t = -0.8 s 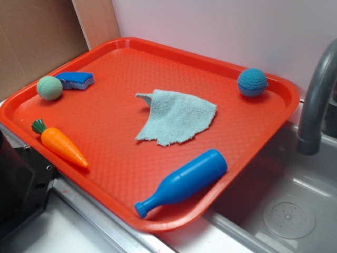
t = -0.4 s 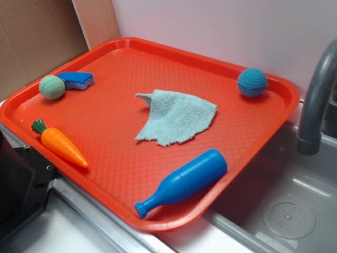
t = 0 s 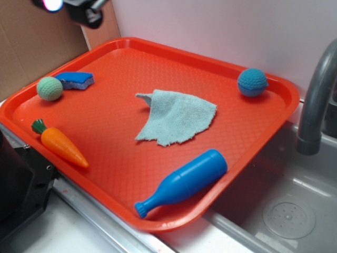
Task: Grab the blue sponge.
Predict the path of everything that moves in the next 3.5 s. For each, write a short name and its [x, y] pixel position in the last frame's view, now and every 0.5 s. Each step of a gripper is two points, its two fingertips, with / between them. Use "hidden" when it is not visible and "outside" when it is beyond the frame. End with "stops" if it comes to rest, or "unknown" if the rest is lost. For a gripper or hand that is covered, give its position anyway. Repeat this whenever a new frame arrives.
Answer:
blue sponge: [75, 80] [75, 80] [75, 80] [75, 80] [73, 83] [77, 68] [85, 41] [91, 19]
green dimpled ball: [50, 89] [51, 89] [51, 89] [51, 89] [50, 90] [56, 78] [65, 56] [72, 39]
robot's right gripper: [57, 12]/[89, 24] [93, 23]/[105, 46] [85, 52]/[87, 74] [77, 69]/[76, 89] [73, 79]/[72, 99] [80, 80]/[80, 95] [104, 33]/[108, 50] [82, 22]/[99, 35]

